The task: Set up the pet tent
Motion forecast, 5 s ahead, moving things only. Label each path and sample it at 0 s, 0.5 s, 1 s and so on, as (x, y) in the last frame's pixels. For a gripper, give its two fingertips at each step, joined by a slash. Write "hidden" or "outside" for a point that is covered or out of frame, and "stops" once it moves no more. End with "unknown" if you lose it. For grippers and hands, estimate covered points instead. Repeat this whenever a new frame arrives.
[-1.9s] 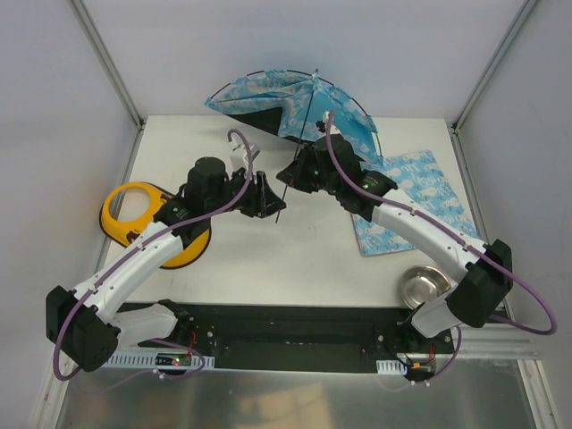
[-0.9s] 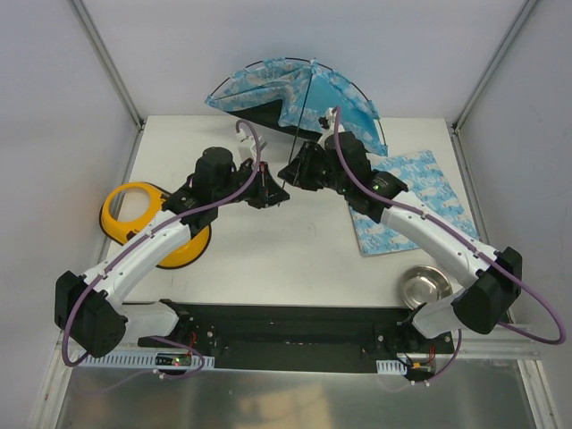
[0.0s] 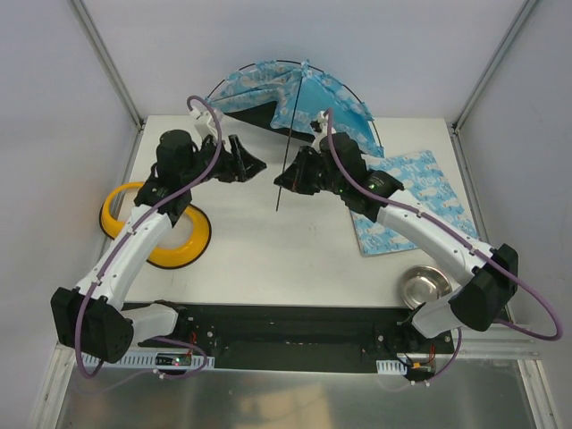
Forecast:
blue patterned pet tent: (299, 104) (299, 105) (299, 104) (299, 103) (299, 103) (298, 105) (295, 107) (294, 111) (298, 115) stops
robot's left gripper: (249, 161)/(266, 163) (259, 138)/(275, 140) (267, 122)/(281, 127) (275, 118)/(282, 121) (284, 121)/(285, 121) (287, 140)/(287, 140) (283, 156)/(284, 156) (277, 169)/(278, 169) (275, 174)/(276, 175) stops
robot's right gripper: (278, 180)/(278, 180) (279, 182)/(279, 182) (279, 181)/(279, 181) (279, 178)/(279, 178) (278, 173)/(278, 173) (288, 140)/(289, 140) (289, 124)/(289, 124) (277, 126)/(277, 126) (280, 132)/(280, 133) (288, 134)/(288, 135) (288, 134)/(288, 134)

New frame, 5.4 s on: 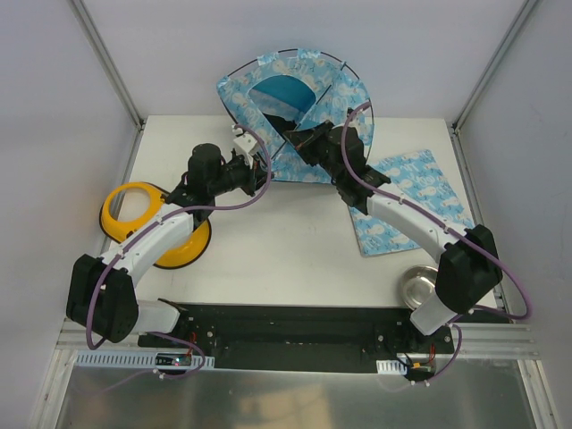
robot's right gripper: (289, 133)/(289, 134) (291, 136)/(291, 136) (290, 135)/(290, 136) (289, 134)/(289, 134) (288, 135)/(288, 135) (288, 136)/(288, 137) (289, 135)/(289, 136) (289, 134)/(289, 134) (287, 134)/(287, 135) (280, 138)/(280, 138) (280, 141)/(280, 142)

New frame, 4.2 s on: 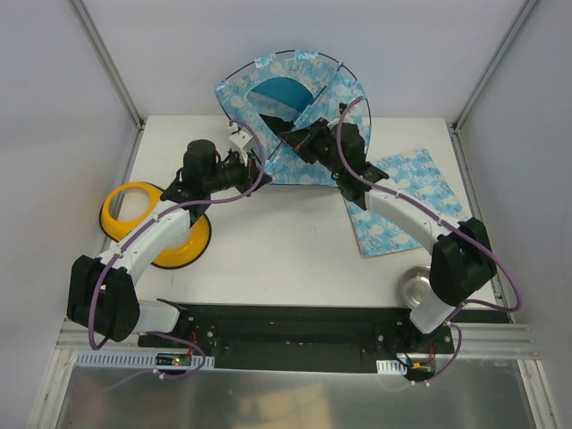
blue patterned pet tent: (297, 117) (293, 120) (290, 122) (288, 124) (287, 126) (287, 126) (286, 127) (286, 131) (296, 152) (304, 169) (304, 170)
robot's left gripper: (272, 178)/(272, 178) (270, 181)/(270, 181) (268, 185)/(269, 185) (268, 188)/(268, 188) (269, 190)/(269, 190) (269, 190)/(270, 190) (268, 190)/(269, 191) (260, 178)/(267, 184) (245, 165)/(258, 171) (231, 160)/(248, 164) (229, 161)/(247, 164)
robot's right gripper: (283, 135)/(283, 135) (281, 140)/(282, 140) (276, 146)/(276, 146) (273, 151)/(273, 151) (272, 153)/(272, 153) (271, 154)/(272, 154) (268, 155)/(268, 155) (267, 168)/(267, 168) (274, 189)/(276, 189) (297, 212)/(322, 208) (304, 164)/(327, 163)

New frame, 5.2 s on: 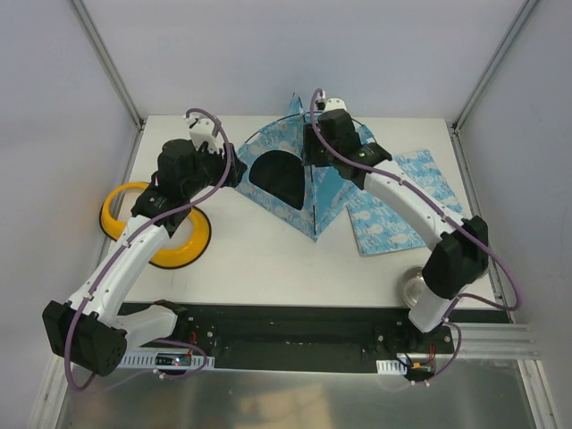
blue patterned pet tent: (304, 170) (289, 172) (276, 173) (278, 169) (277, 166) (273, 162) stops
blue mat with brown underside: (407, 203) (407, 203) (407, 203) (407, 203) (407, 203) (407, 203) (405, 201) (400, 196) (384, 177) (352, 151) (331, 167)
robot's left gripper: (228, 161)/(246, 165) (225, 166)/(244, 170) (222, 165)/(241, 169) (234, 167)/(235, 167) (232, 161)/(235, 162) (220, 152)/(244, 157) (201, 139)/(235, 145) (199, 143)/(233, 150) (205, 149)/(238, 154) (199, 150)/(232, 152) (201, 157)/(234, 158)
robot's right gripper: (304, 154)/(319, 153) (308, 157)/(309, 156) (304, 159)/(305, 159) (303, 154)/(303, 153) (304, 148)/(325, 142) (330, 159)/(359, 160) (345, 213)/(372, 214) (364, 207)/(365, 207) (364, 169)/(365, 170) (352, 167)/(352, 167) (343, 176)/(343, 176)

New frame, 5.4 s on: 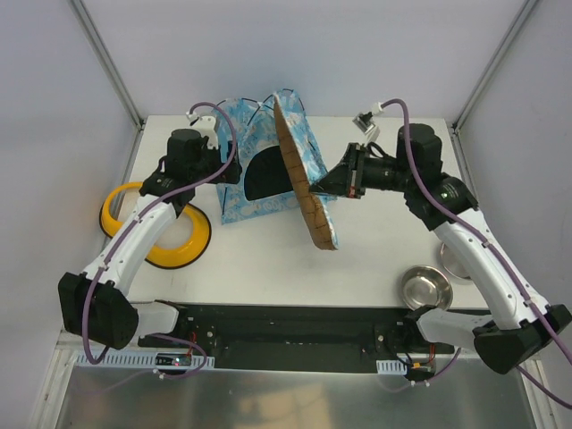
blue mat with brown underside: (306, 174) (309, 197) (312, 198) (304, 197) (300, 205) (292, 206) (282, 204) (280, 203) stops
robot's left gripper: (209, 164)/(240, 167) (221, 172)/(240, 174) (225, 170)/(240, 172) (229, 170)/(234, 171) (231, 171)/(232, 171) (233, 171)/(234, 171) (236, 170)/(237, 170) (239, 171)/(240, 171) stops
robot's right gripper: (311, 189)/(311, 189) (314, 211)/(314, 211) (319, 210)/(319, 210) (307, 208)/(307, 208) (298, 220)/(298, 220) (288, 204)/(288, 204) (278, 205)/(278, 205) (281, 203)/(289, 206) (277, 180)/(292, 183) (279, 175)/(279, 175) (267, 175)/(273, 176)

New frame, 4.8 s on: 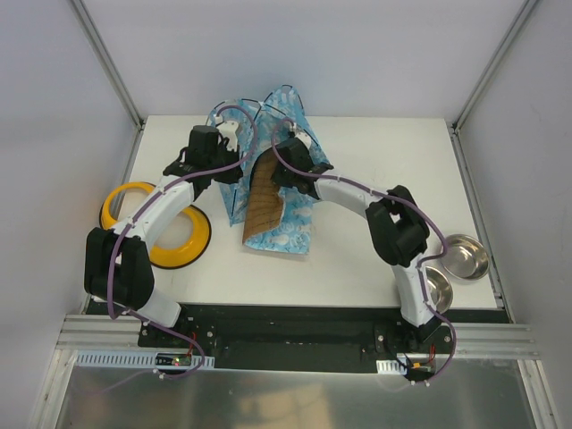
blue mat with brown underside: (279, 198) (282, 202) (283, 202) (284, 202) (284, 202) (279, 189) (281, 182) (286, 183) (286, 182) (281, 176) (281, 173)
robot's right gripper: (274, 177)/(275, 178) (259, 176)/(278, 178) (260, 164)/(286, 168) (305, 224)/(332, 228) (300, 228)/(315, 230) (303, 195)/(303, 195) (302, 189)/(323, 186) (316, 203)/(342, 212) (299, 203)/(312, 213) (299, 188)/(299, 189) (297, 177)/(300, 177)

